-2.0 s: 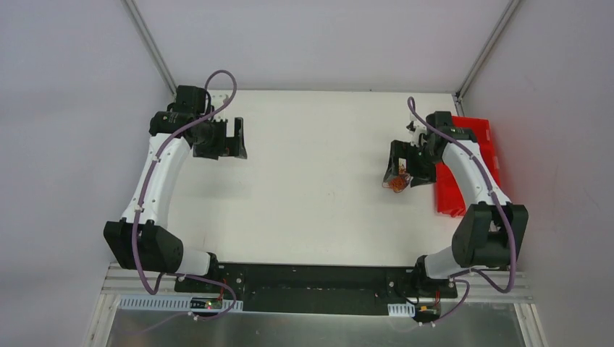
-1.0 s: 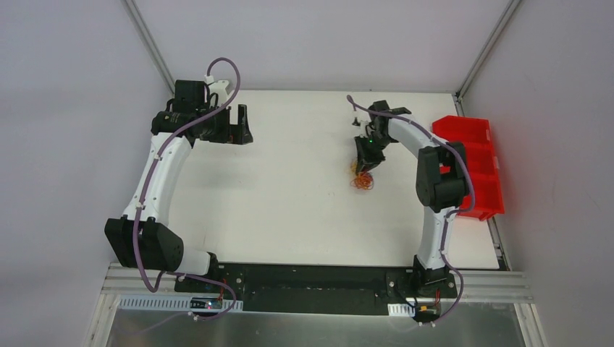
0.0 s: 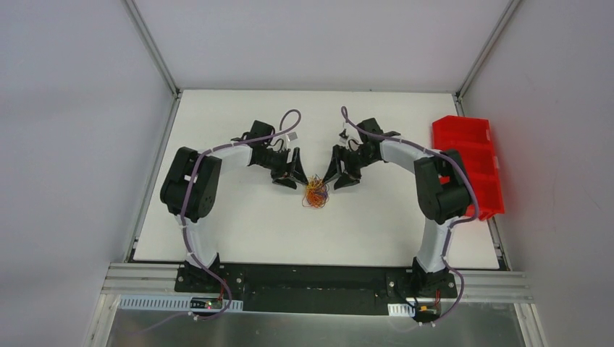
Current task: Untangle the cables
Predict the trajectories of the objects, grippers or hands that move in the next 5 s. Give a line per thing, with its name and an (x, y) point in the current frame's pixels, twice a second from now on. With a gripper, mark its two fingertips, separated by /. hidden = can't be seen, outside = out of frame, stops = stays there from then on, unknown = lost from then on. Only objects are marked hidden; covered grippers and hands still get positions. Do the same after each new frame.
tangled red and purple cables: (317, 194) (326, 178) (365, 139) (375, 126) (332, 168) (318, 164) (280, 149) (253, 139) (283, 146) (308, 151) (375, 145)
yellow cable: (313, 189) (318, 177) (293, 136) (270, 126) (299, 162) (302, 159) (272, 147) (256, 140) (273, 147) (294, 157) (250, 155)
yellow cable: (313, 189) (320, 177) (318, 137) (312, 127) (312, 165) (308, 162) (274, 147) (253, 139) (273, 146) (295, 154) (282, 155)
robot's left gripper: (299, 186)/(309, 183) (310, 189)/(310, 189) (228, 120)/(228, 120) (212, 119)/(213, 118) (250, 163)/(264, 156) (311, 170)/(322, 165) (311, 164)/(311, 164) (236, 130)/(236, 130) (299, 142)/(299, 142) (294, 145)/(294, 145) (240, 134)/(240, 134)
robot's right gripper: (323, 183)/(333, 188) (326, 189)/(327, 189) (393, 126)/(393, 126) (390, 123)/(390, 123) (346, 157)/(357, 165) (338, 168)/(345, 173) (352, 169)/(352, 170) (386, 149)/(392, 153) (314, 150)/(326, 156) (318, 147)/(318, 147) (375, 140)/(375, 140)

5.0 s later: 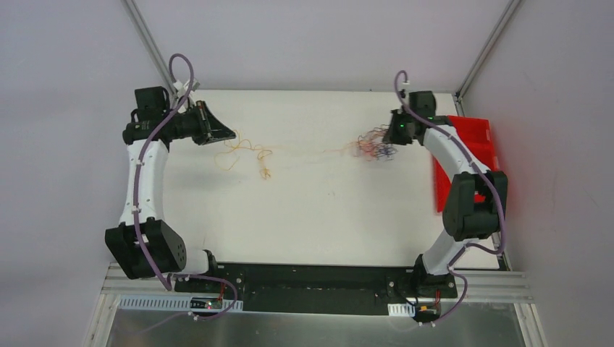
tangled red and purple cables: (376, 145) (376, 147) (358, 128) (359, 147) stops
yellow cable: (249, 155) (238, 159) (264, 162) (280, 184) (279, 184) (277, 185) (287, 186) (304, 153) (314, 98) (349, 83) (370, 123)
yellow cable: (282, 155) (274, 149) (287, 150) (303, 168) (303, 168) (301, 168) (306, 168) (311, 169) (313, 164) (326, 171) (328, 173)
robot's left gripper: (236, 133)/(236, 133) (231, 123)/(231, 123) (251, 126)/(258, 125) (229, 165)/(239, 158) (236, 169)/(246, 161) (236, 166)/(246, 158) (232, 149)/(244, 142) (262, 122)/(277, 134) (314, 136)/(322, 149) (288, 176)/(288, 176) (267, 170)/(267, 170)
robot's right gripper: (382, 140)/(382, 140) (380, 139)/(381, 140) (361, 125)/(370, 130) (355, 159)/(367, 164) (302, 187)/(314, 185) (292, 191)/(298, 186) (302, 180)/(302, 180) (310, 117)/(310, 117) (317, 66)/(317, 66) (385, 31)/(385, 31) (381, 119)/(381, 119)

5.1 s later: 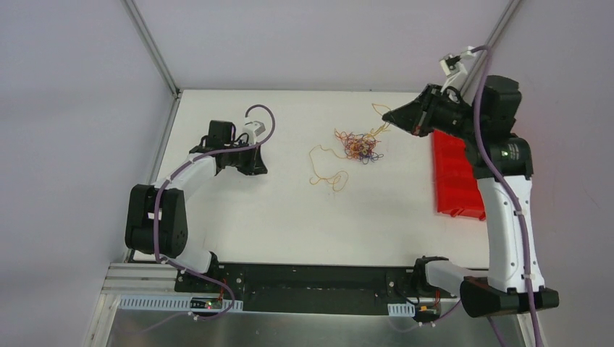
yellow cable: (373, 130) (374, 162) (373, 196) (366, 230) stops
robot's right gripper: (385, 114)/(385, 114) (419, 85)/(419, 85) (396, 168)/(396, 168) (389, 214)/(389, 214) (375, 208)/(375, 208) (361, 208)/(361, 208) (362, 218)/(375, 201) (361, 221)/(371, 204) (370, 224)/(376, 206) (355, 223)/(361, 207) (353, 223)/(359, 204)

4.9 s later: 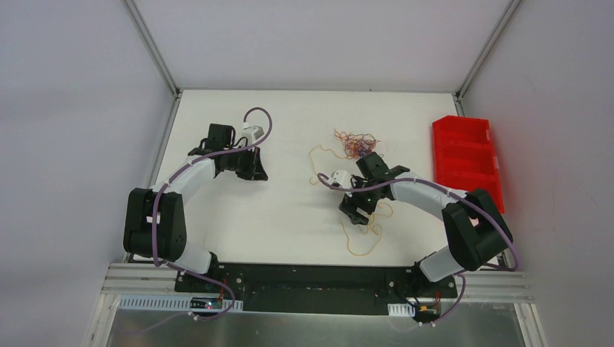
yellow cable: (367, 227) (367, 225) (370, 209) (373, 221) (374, 226) (376, 211) (427, 134) (452, 128) (463, 127) stops
robot's left gripper: (268, 177)/(268, 177) (269, 177)/(269, 177) (269, 177)/(269, 177) (269, 177)/(269, 177) (269, 177)/(269, 177) (268, 176)/(270, 177) (258, 153)/(277, 161) (258, 152)/(277, 159) (259, 156)/(278, 162) (259, 156)/(278, 162) (285, 145)/(300, 149)
robot's right gripper: (353, 223)/(359, 204) (357, 212)/(357, 211) (368, 186)/(368, 186) (381, 215)/(382, 213) (374, 223)/(382, 208) (380, 205)/(380, 205) (437, 128)/(437, 128) (476, 112)/(476, 112) (474, 116)/(474, 116) (468, 121)/(476, 115) (414, 115)/(429, 107)

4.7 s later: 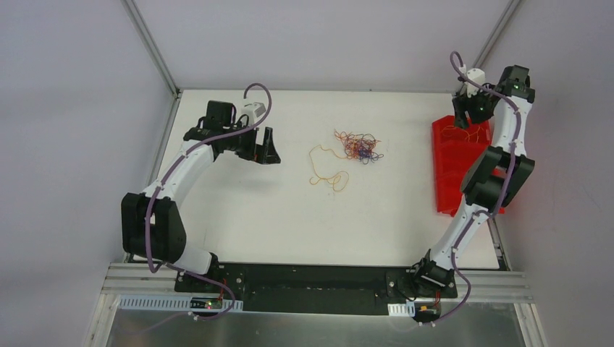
tangled red and purple cables: (359, 147) (360, 147) (361, 147) (368, 148) (375, 149) (368, 155) (360, 161) stops
yellow cable: (328, 173) (329, 173) (330, 173) (317, 149) (304, 124) (294, 130) (295, 137) (288, 148) (290, 142) (292, 135) (302, 125)
robot's left gripper: (262, 154)/(281, 160) (305, 148)/(316, 148) (321, 155)/(321, 155) (291, 112)/(291, 112) (280, 86)/(280, 86) (261, 31)/(261, 31) (275, 87)/(275, 87) (297, 98)/(297, 98) (300, 93)/(300, 93) (299, 76)/(299, 76) (259, 65)/(259, 65)
robot's right gripper: (454, 124)/(470, 116) (361, 134)/(374, 125) (356, 150)/(368, 142) (363, 153)/(376, 146) (372, 154)/(383, 149) (370, 154)/(382, 150) (349, 149)/(363, 142) (312, 133)/(321, 113) (289, 136)/(293, 120) (287, 136)/(288, 133) (298, 132)/(298, 132)

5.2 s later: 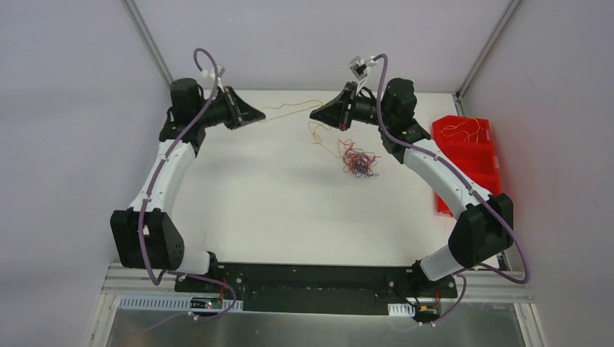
yellow cable: (309, 119) (329, 116) (398, 116) (446, 115) (463, 126) (458, 125) (456, 118) (457, 129) (462, 135) (468, 132) (466, 130)
robot's left gripper: (265, 114)/(265, 114) (322, 145)/(322, 145) (282, 134)/(295, 129) (282, 139)/(295, 135) (282, 142)/(295, 138) (284, 145)/(297, 140) stops
robot's right gripper: (311, 114)/(311, 114) (320, 87)/(320, 87) (395, 91)/(395, 91) (464, 82)/(464, 82) (467, 108)/(467, 108) (466, 91)/(466, 91) (460, 93)/(460, 93) (464, 109)/(464, 109) (478, 122)/(478, 122) (481, 102)/(481, 102) (474, 107)/(474, 107)

